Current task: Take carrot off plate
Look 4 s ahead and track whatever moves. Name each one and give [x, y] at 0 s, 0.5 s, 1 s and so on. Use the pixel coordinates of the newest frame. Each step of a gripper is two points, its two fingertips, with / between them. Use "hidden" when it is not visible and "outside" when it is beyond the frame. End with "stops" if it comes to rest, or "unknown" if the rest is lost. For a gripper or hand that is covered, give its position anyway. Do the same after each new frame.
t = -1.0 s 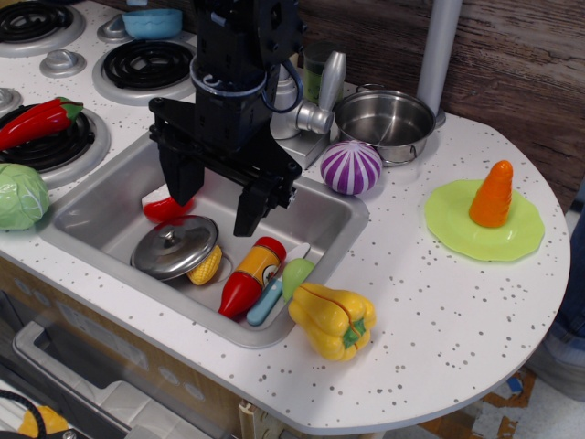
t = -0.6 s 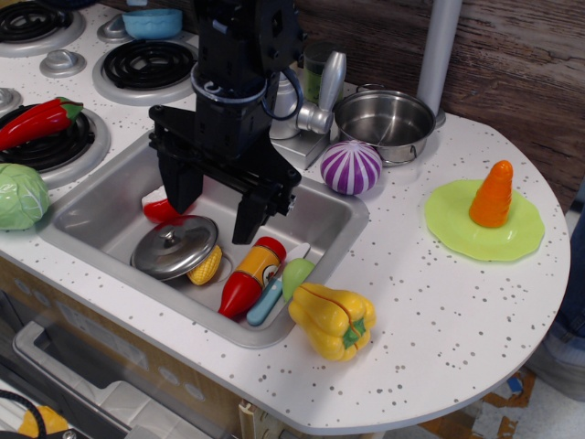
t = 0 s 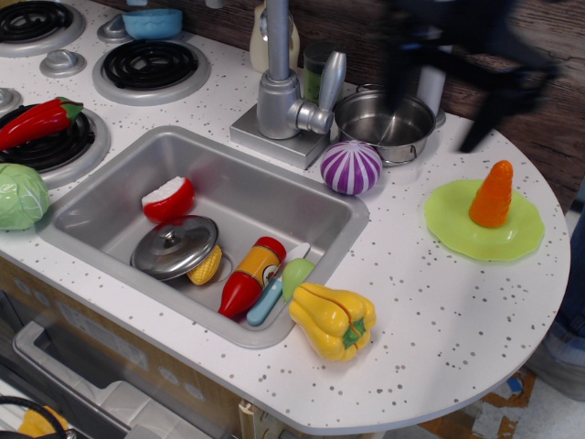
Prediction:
orange toy carrot: [492, 197] [492, 197] [492, 197] [487, 194] [475, 189] [473, 195] [463, 217] [433, 250] [421, 266]
black robot gripper: [391, 111]/[464, 151] [486, 114]/[549, 142] [489, 134]/[545, 156] [455, 171]/[507, 192] [450, 197]/[491, 212] [447, 203]/[488, 220] [437, 223]/[484, 242] [407, 257]/[460, 274] [396, 275]/[460, 289]

